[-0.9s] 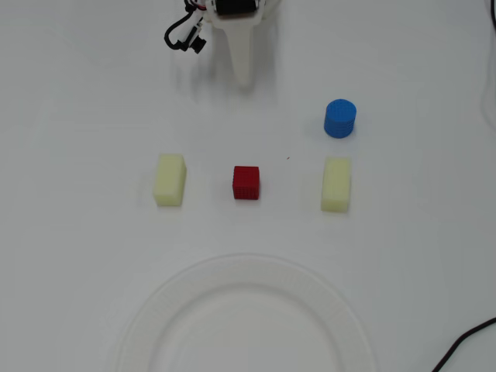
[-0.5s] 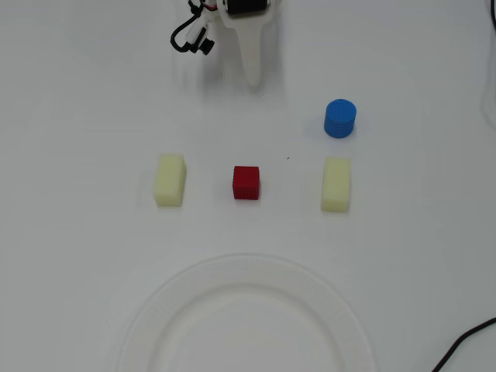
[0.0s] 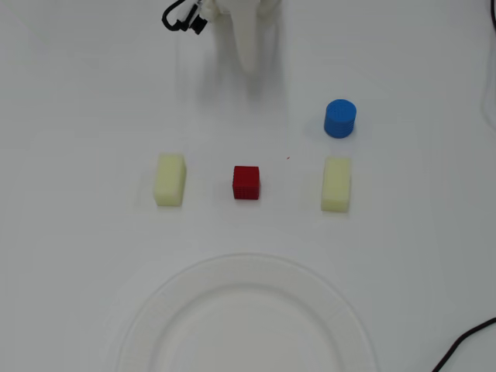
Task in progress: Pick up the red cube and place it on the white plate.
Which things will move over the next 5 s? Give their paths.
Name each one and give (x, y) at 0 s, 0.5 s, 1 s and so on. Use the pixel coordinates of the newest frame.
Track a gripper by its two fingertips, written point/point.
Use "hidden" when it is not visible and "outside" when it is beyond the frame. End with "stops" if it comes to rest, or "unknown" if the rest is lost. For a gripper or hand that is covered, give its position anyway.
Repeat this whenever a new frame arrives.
red cube: (246, 183) (246, 183) (246, 183) (246, 183) (245, 156) (250, 130) (257, 157) (257, 240) (266, 313) (274, 370) (274, 370)
gripper: (251, 56)/(251, 56) (261, 89)/(262, 112) (261, 122)/(260, 182) (248, 153)/(244, 210) (246, 155)/(246, 159) (261, 112)/(262, 111) (253, 175)/(254, 175) (250, 255)/(251, 255) (247, 286)/(249, 292) (254, 232)/(247, 293) (257, 102)/(237, 174)

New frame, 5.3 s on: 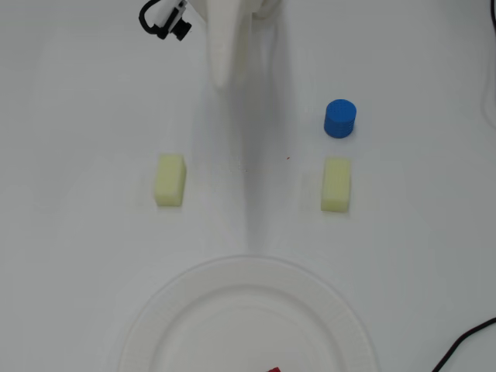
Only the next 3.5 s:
gripper: (241, 58)/(223, 113) (235, 54)/(221, 82) (247, 75)/(243, 90) (247, 77)/(247, 77) (247, 78)/(246, 82) stops

